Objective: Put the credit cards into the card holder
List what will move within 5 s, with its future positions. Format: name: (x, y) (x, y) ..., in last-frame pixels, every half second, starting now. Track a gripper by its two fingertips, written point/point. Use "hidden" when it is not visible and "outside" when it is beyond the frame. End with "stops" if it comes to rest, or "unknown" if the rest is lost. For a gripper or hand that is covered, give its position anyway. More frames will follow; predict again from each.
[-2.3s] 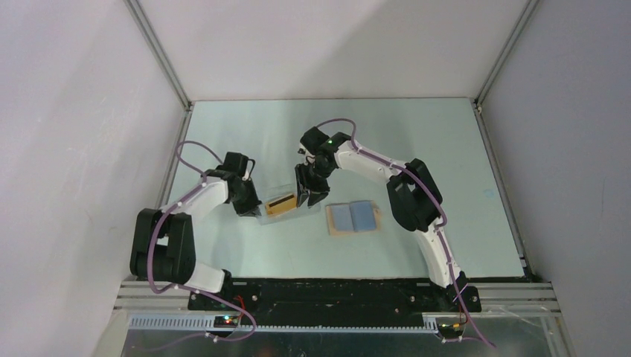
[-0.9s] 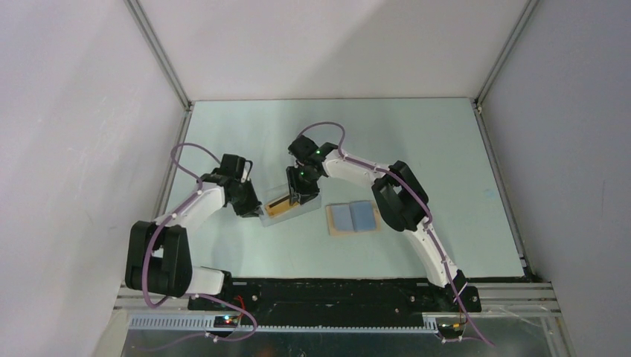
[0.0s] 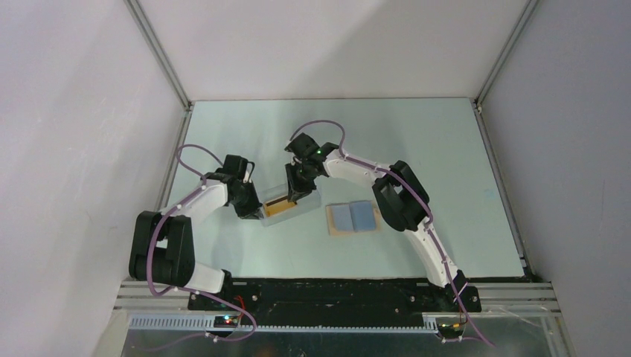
robot's right gripper: (290, 201)/(292, 200) (289, 201)/(294, 201) (291, 199)/(297, 199) (293, 193)/(303, 193) (293, 197)/(304, 196) (296, 202)/(298, 202) (283, 211)/(285, 212) (289, 207)/(296, 207) stops

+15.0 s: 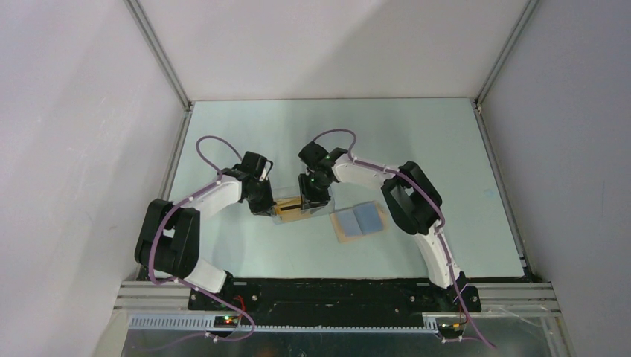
gold card with black stripe: (295, 210) (293, 210) (290, 211) (289, 211) (287, 209) (287, 208) (286, 209) (286, 209) (287, 208) (286, 207) (282, 203)
robot's right gripper: (304, 211)/(311, 211) (307, 209)/(315, 209) (300, 211)/(307, 211) (295, 212)/(302, 213) (298, 211)/(298, 211) (299, 209)/(299, 209) (300, 198)/(308, 199) (296, 209)/(300, 209) (299, 209)/(299, 209) (297, 206)/(297, 206) (285, 201)/(285, 201)

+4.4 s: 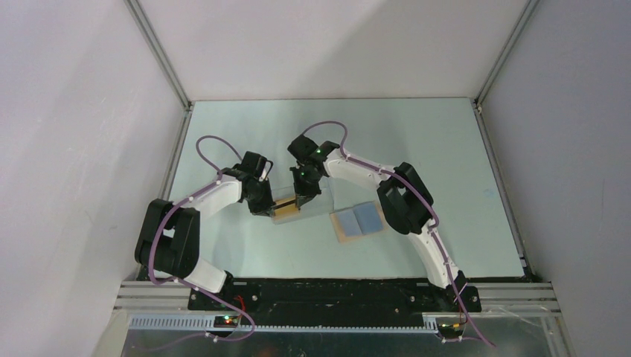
gold card with black stripe: (286, 207) (283, 204) (283, 204) (285, 204) (292, 188) (308, 199) (319, 218) (321, 216) (303, 190) (294, 175) (296, 170)
robot's left gripper: (274, 214)/(274, 214) (274, 215)/(274, 215) (274, 215)/(274, 215) (275, 215)/(275, 215) (263, 183)/(274, 180) (287, 187)/(293, 189) (308, 220)/(310, 222) (313, 224)/(313, 224) (299, 199)/(299, 199) (295, 184)/(295, 184) (298, 181)/(298, 181)
robot's right gripper: (297, 206)/(297, 206) (288, 202)/(288, 202) (278, 202)/(284, 202) (283, 211)/(283, 211) (288, 185)/(288, 185) (317, 215)/(317, 215) (323, 225)/(323, 225) (322, 220)/(324, 220) (336, 177)/(347, 182) (306, 178)/(309, 180) (305, 172)/(305, 172)

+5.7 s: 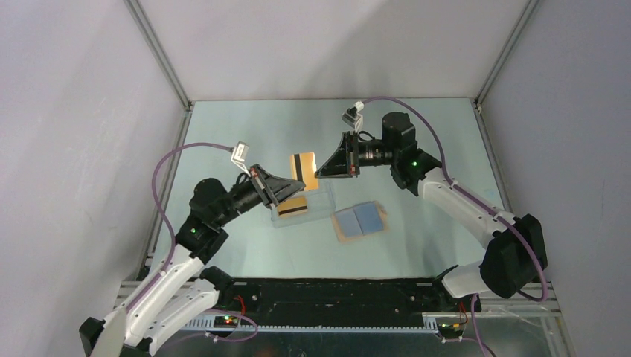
gold card with black stripe: (305, 172) (303, 172) (303, 172) (304, 175) (306, 186) (307, 198) (312, 201) (316, 196) (332, 186) (361, 186) (373, 206)
robot's left gripper: (304, 182)/(304, 182) (302, 182)/(302, 182) (303, 182)/(303, 182) (303, 184)/(304, 184) (305, 196)/(305, 196) (303, 212)/(306, 209) (300, 215)/(307, 209) (292, 212)/(301, 205) (296, 203)/(305, 197) (335, 200)/(341, 197) (348, 219)/(350, 218)
robot's right gripper: (317, 173)/(317, 173) (319, 165)/(321, 167) (311, 170)/(311, 170) (313, 172)/(313, 172) (313, 185)/(313, 185) (316, 200)/(316, 200) (318, 196)/(318, 196) (322, 194)/(322, 194) (334, 184)/(334, 184) (374, 182)/(374, 182) (377, 207)/(377, 207)

